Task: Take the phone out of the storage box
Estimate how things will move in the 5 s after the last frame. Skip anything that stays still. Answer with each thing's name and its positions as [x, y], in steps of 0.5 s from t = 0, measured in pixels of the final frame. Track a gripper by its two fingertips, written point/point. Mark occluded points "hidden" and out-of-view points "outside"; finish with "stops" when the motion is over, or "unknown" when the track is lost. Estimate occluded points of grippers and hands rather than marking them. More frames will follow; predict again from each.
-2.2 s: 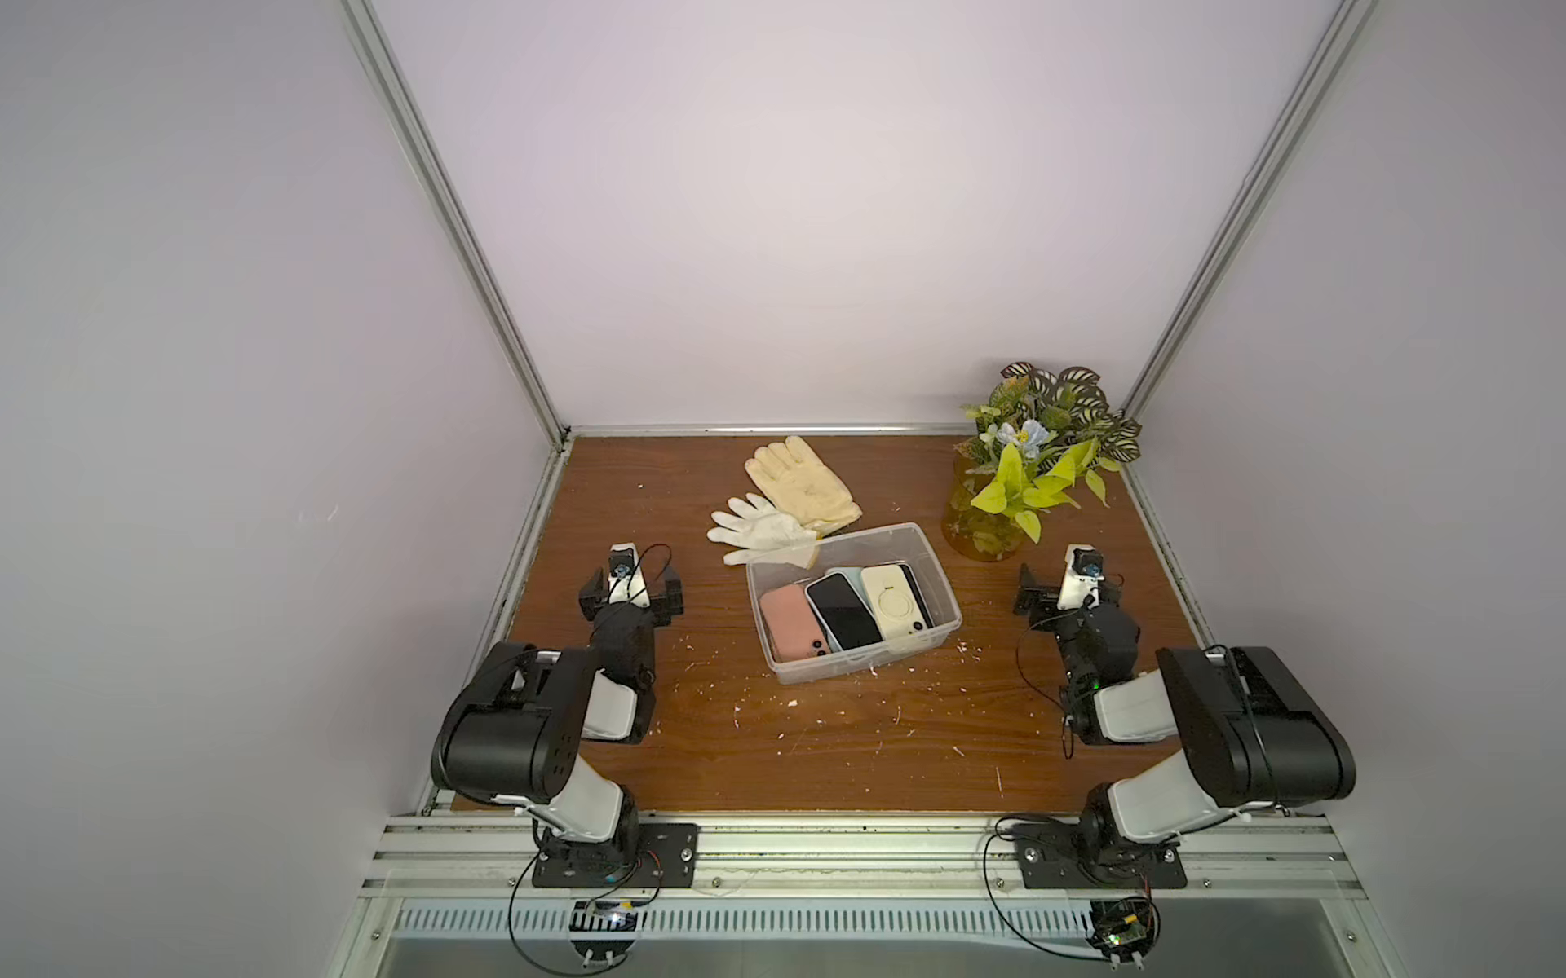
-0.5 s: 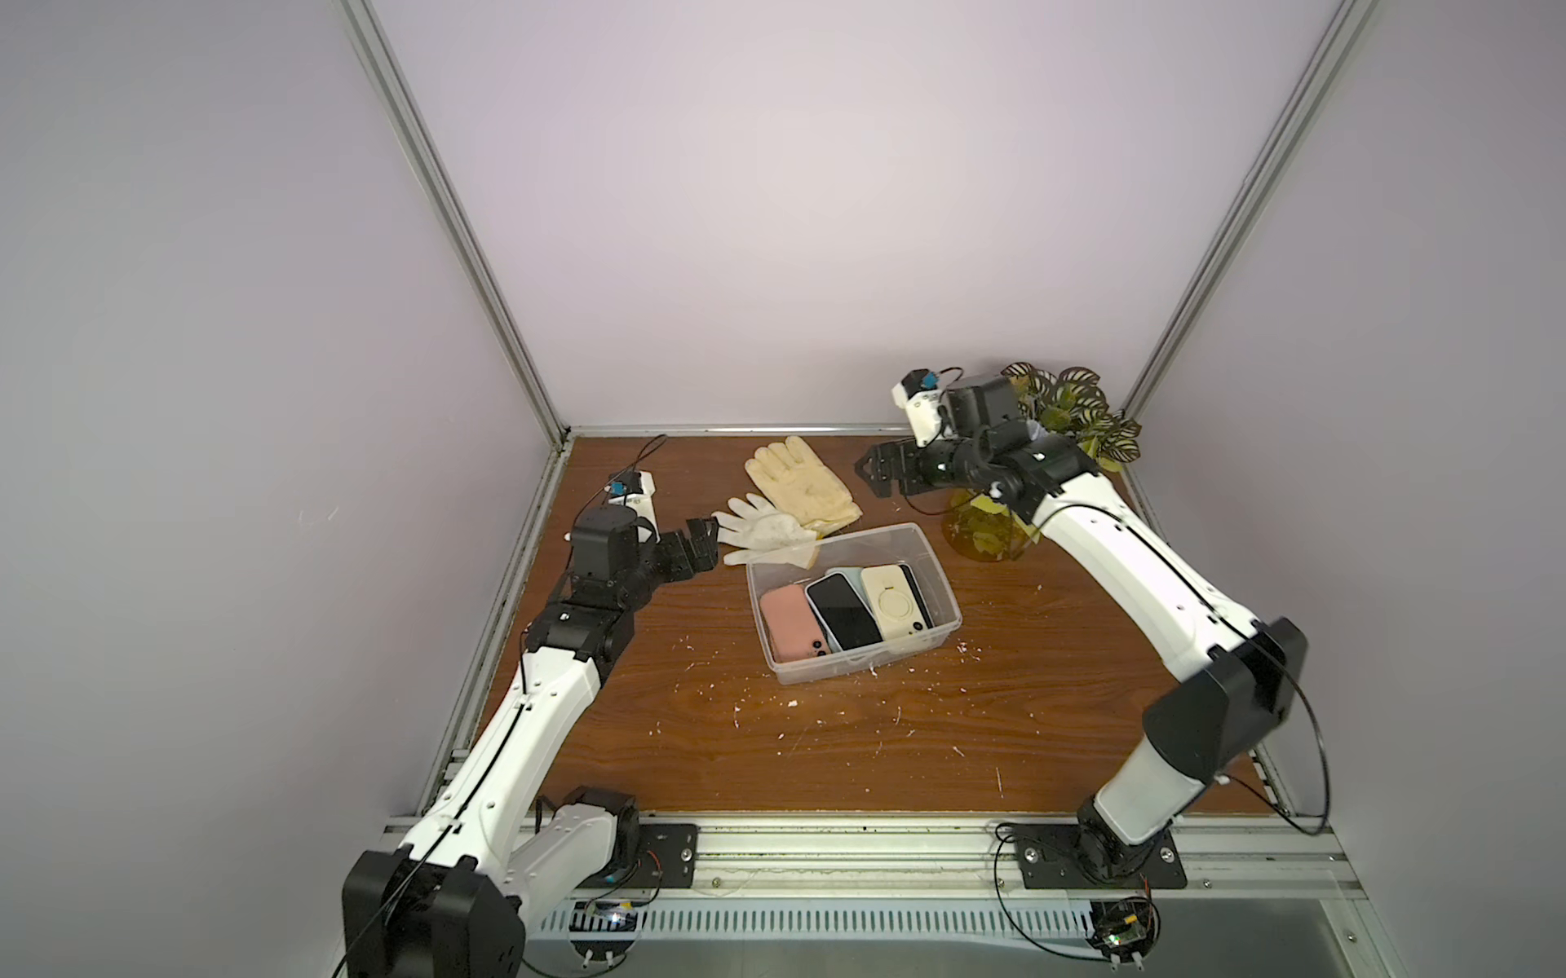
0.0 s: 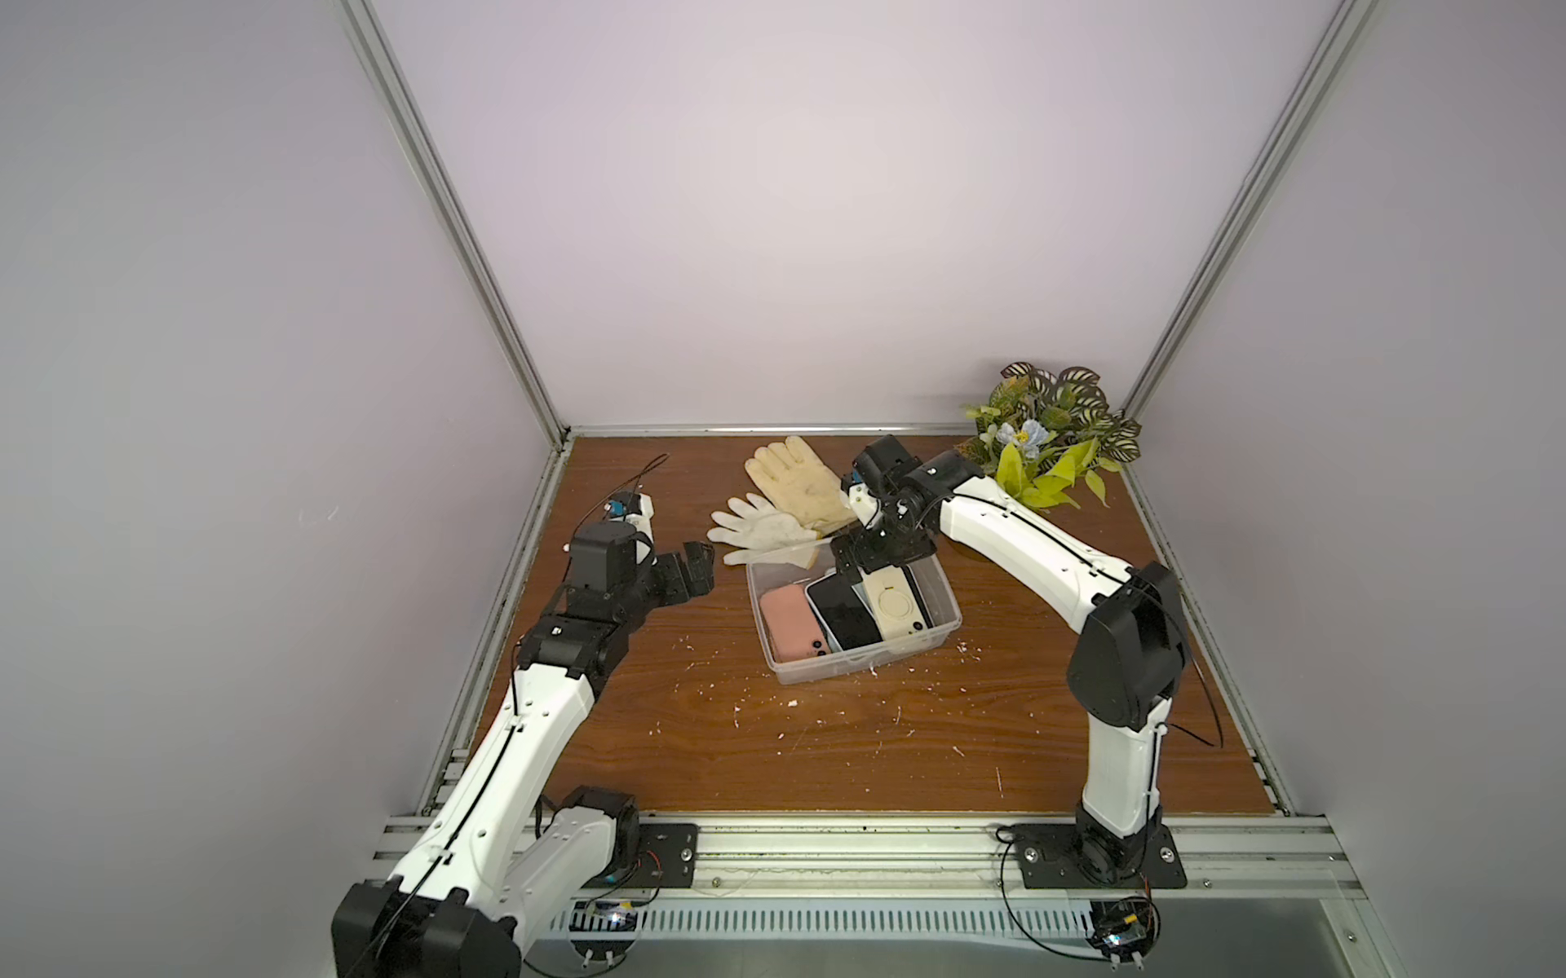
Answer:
robot's left gripper: [652, 560]/[710, 549] [659, 564]/[717, 552] [662, 566]/[720, 555] [665, 566]/[722, 555] [664, 565]/[721, 553] [663, 559]/[720, 546] [664, 560]/[721, 547] [679, 548]/[732, 535] [690, 548]/[741, 535] stops
robot's right gripper: [840, 574]/[893, 556] [868, 624]/[922, 608] [870, 619]/[923, 605] [863, 619]/[914, 604] [878, 613]/[929, 590] [871, 616]/[918, 598] [876, 609]/[912, 593] [870, 577]/[913, 557] [872, 611]/[921, 588] [870, 612]/[911, 596] [871, 608]/[909, 592]

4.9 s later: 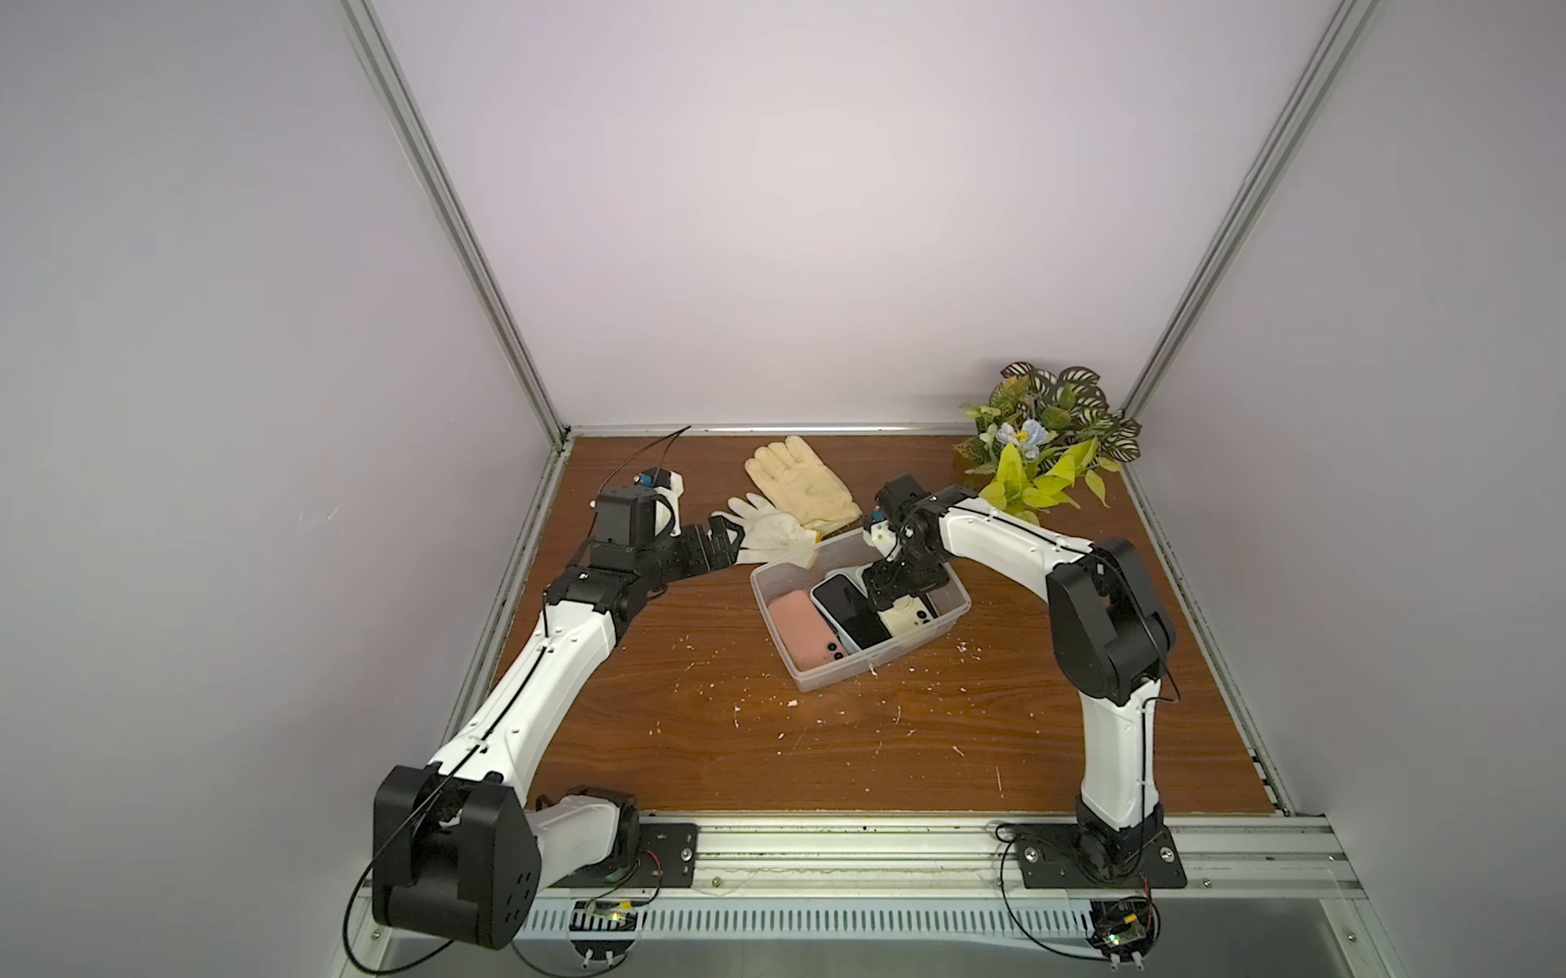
cream phone: [896, 599] [886, 577] [849, 572] [834, 574] [768, 554] [683, 522] [646, 584] [688, 626] [714, 614] [719, 633] [719, 633]
robot's left gripper: [691, 544]/[742, 532] [716, 532]/[761, 519] [786, 543]/[818, 533] [807, 538]/[809, 537] [741, 521]/[743, 518] [660, 502]/[663, 498] [610, 585]/[613, 579] [655, 619]/[658, 613] [683, 611]/[686, 607] [666, 652]/[703, 617] [653, 633]/[696, 592]
robot's right gripper: [871, 609]/[909, 594] [861, 582]/[898, 562] [819, 572]/[852, 546] [808, 582]/[841, 553] [824, 526]/[871, 498] [850, 494]/[898, 480] [840, 519]/[882, 507] [837, 536]/[880, 522] [841, 609]/[887, 583] [842, 643]/[885, 609] [850, 646]/[892, 609]

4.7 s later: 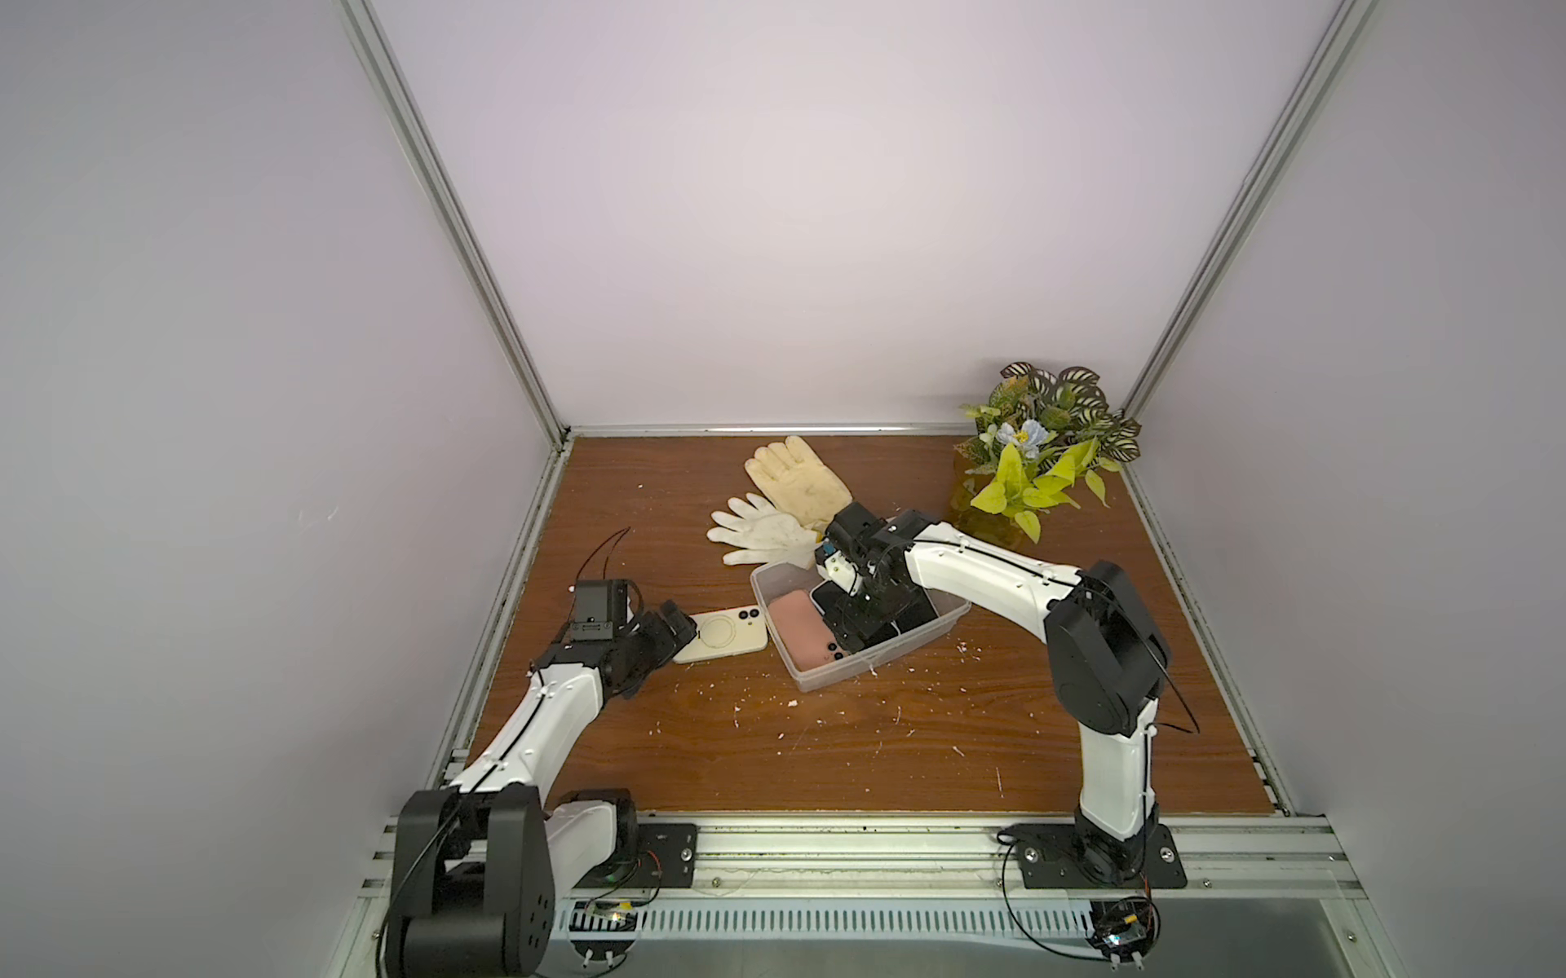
black-screen phone in pale case: [854, 611] [855, 611] [859, 606] [859, 582] [830, 571] [809, 591] [776, 589] [721, 613] [707, 660] [722, 688] [727, 687]
robot's left gripper: [651, 664]/[694, 624] [656, 627]/[699, 587] [663, 619]/[706, 581] [695, 589]/[731, 555] [766, 553]/[793, 531] [791, 548]/[793, 546] [749, 562]/[751, 559] [665, 583]/[668, 579] [664, 668]/[668, 662] [677, 676]/[680, 671] [682, 687]/[686, 676]
robot's right gripper: [842, 645]/[884, 610] [849, 647]/[889, 609] [849, 641]/[881, 612] [857, 603]/[892, 570] [822, 600]/[854, 561] [818, 623]/[847, 581] [802, 625]/[838, 575] [825, 541]/[875, 503] [829, 561]/[876, 524] [834, 580]/[879, 544] [834, 603]/[878, 569]

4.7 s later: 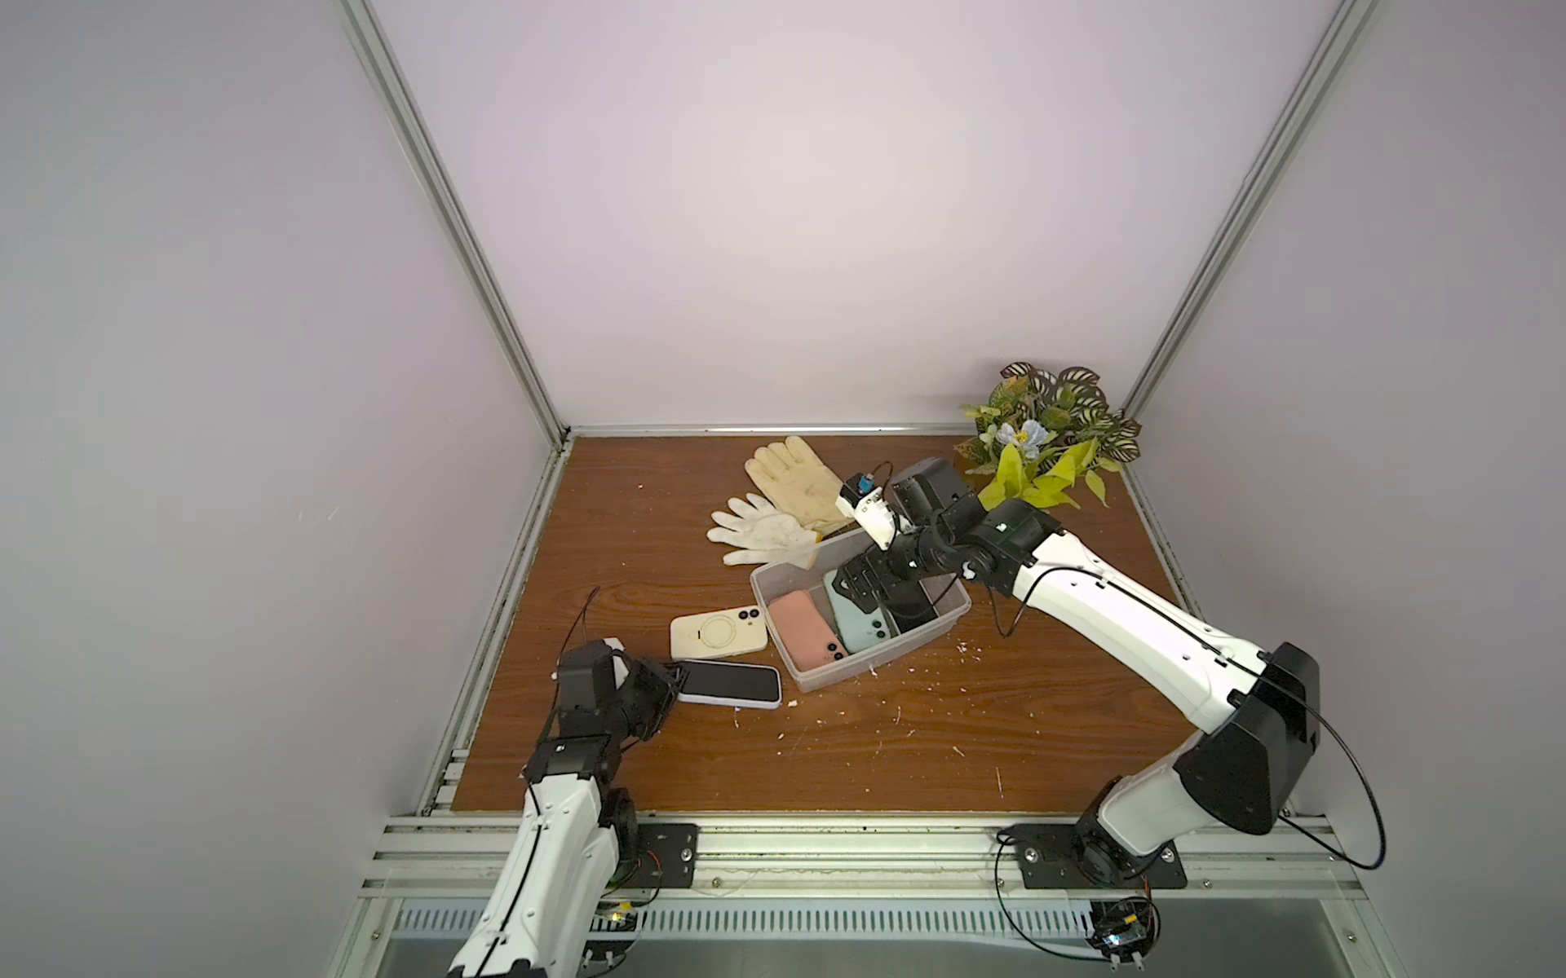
translucent plastic storage box: [861, 606] [859, 604] [857, 602] [857, 601] [858, 601] [859, 601] [859, 601] [859, 601] [861, 600] [851, 587] [839, 554]
light blue phone: [856, 611] [855, 611] [854, 611] [851, 611] [851, 611] [851, 611] [851, 611] [849, 611] [853, 609] [847, 595] [836, 562]
pink phone: [805, 628] [805, 629] [805, 630] [805, 631] [805, 629] [805, 628] [805, 628] [805, 628] [809, 628] [806, 615] [799, 585]
black phone: [903, 592] [902, 593] [901, 594] [900, 594] [900, 593] [900, 592] [900, 592] [900, 592] [904, 588] [897, 570] [880, 535]
robot's left gripper: [683, 675]/[686, 669] [680, 691]/[692, 669] [664, 695]/[694, 645] [648, 670]/[684, 620] [647, 649]/[685, 601] stops
robot's right gripper: [834, 586]/[879, 551] [832, 626]/[876, 594] [797, 650]/[838, 615] [797, 659]/[837, 619] [834, 622]/[879, 588] [839, 619]/[888, 596] [832, 620]/[880, 603] [819, 620]/[869, 606] [838, 610]/[889, 601] [824, 607]/[874, 594] [821, 573]/[864, 563]

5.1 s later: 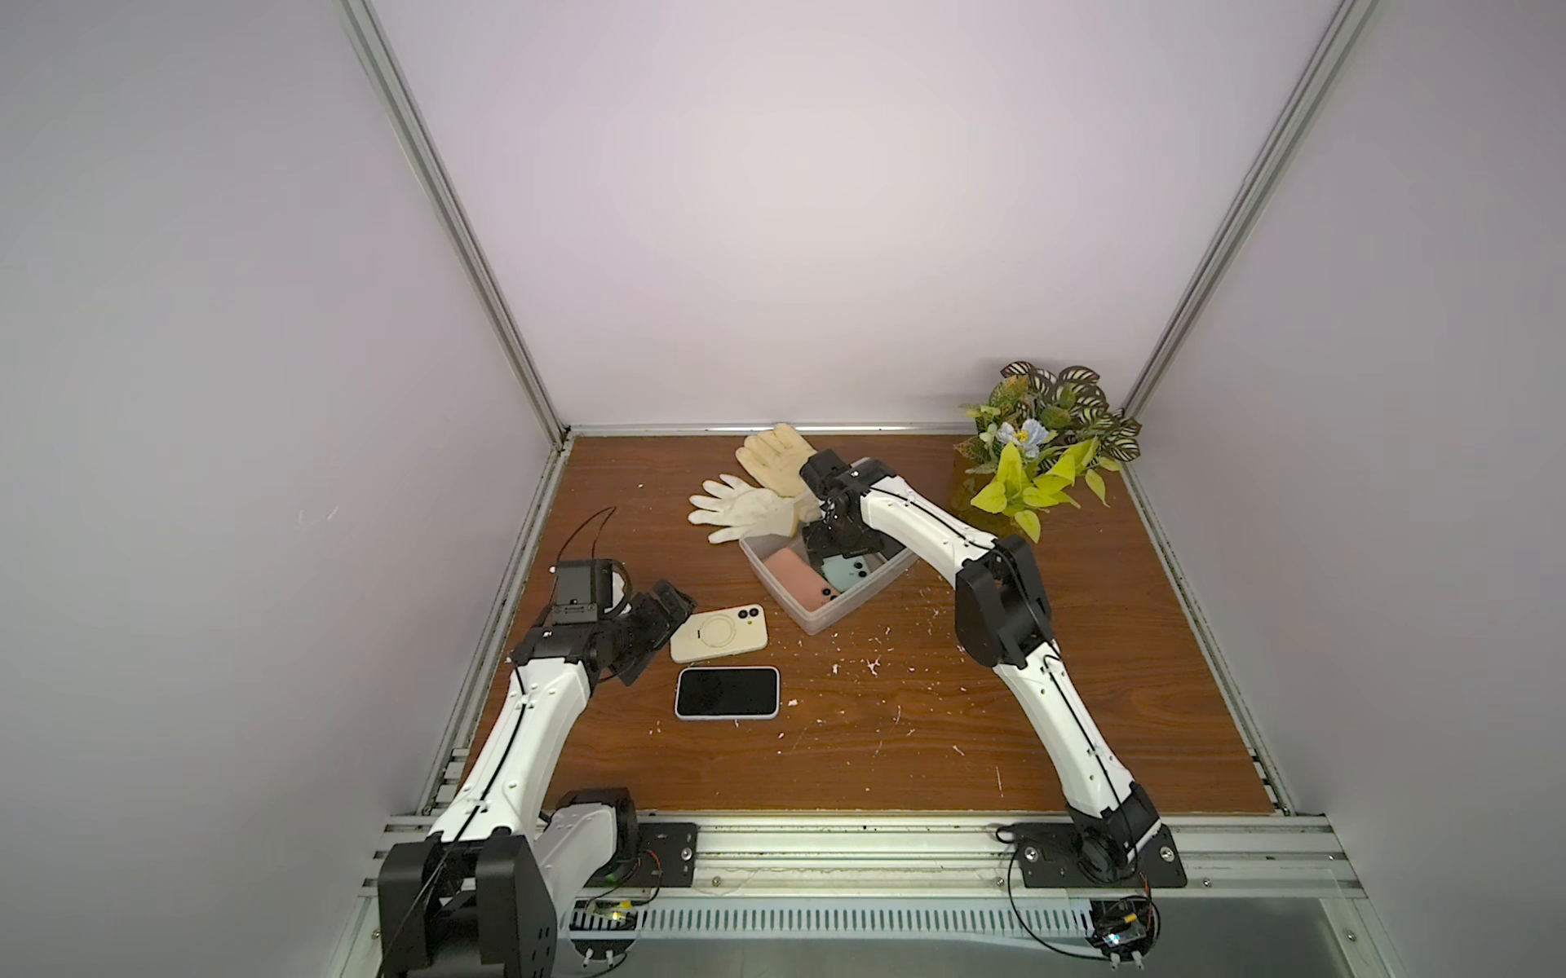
light blue phone: [834, 555] [857, 552] [879, 549] [910, 628] [904, 670] stops
robot's left gripper: [655, 649]/[694, 604] [657, 638]/[696, 594] [669, 624]/[709, 583] [748, 581]/[789, 555] [746, 591]/[790, 565] [740, 594]/[783, 567] [725, 595]/[767, 566] stops
robot's right gripper: [818, 558]/[860, 549] [824, 537]/[866, 527] [836, 495]/[885, 486] [898, 650]/[950, 647] [874, 675]/[925, 675] [862, 665]/[922, 660] [829, 521]/[888, 512] [839, 515]/[888, 497] [850, 539]/[899, 524] [798, 568]/[847, 561] [837, 532]/[888, 517]

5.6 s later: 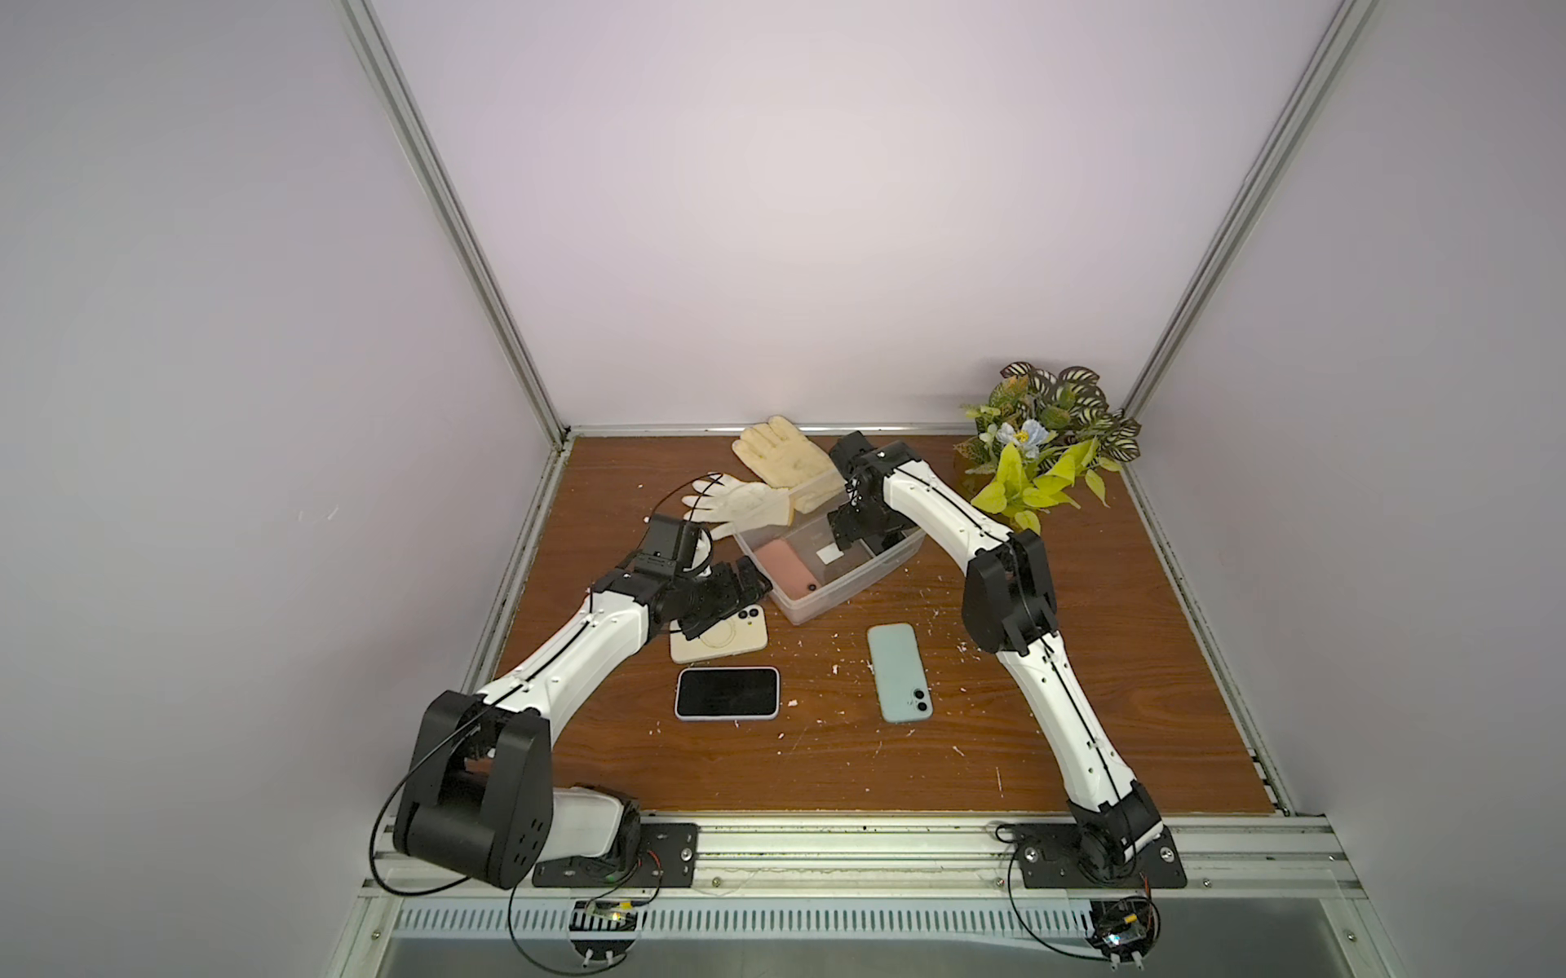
robot's left gripper: [722, 613]/[769, 585] [733, 601]/[776, 577] [734, 587]/[779, 563] [735, 588]/[779, 565] [736, 590]/[781, 567] [736, 586]/[779, 563] [766, 536]/[811, 512] [767, 529]/[814, 508] [744, 577]/[790, 555] stops
robot's right gripper: [842, 549]/[890, 533] [804, 561]/[849, 554] [841, 531]/[888, 513] [856, 532]/[879, 522] [863, 530]/[864, 529] [834, 503]/[836, 503] [842, 508]/[892, 501] [812, 530]/[857, 526] [787, 560]/[819, 568] [788, 573]/[800, 579] [783, 567]/[793, 577]

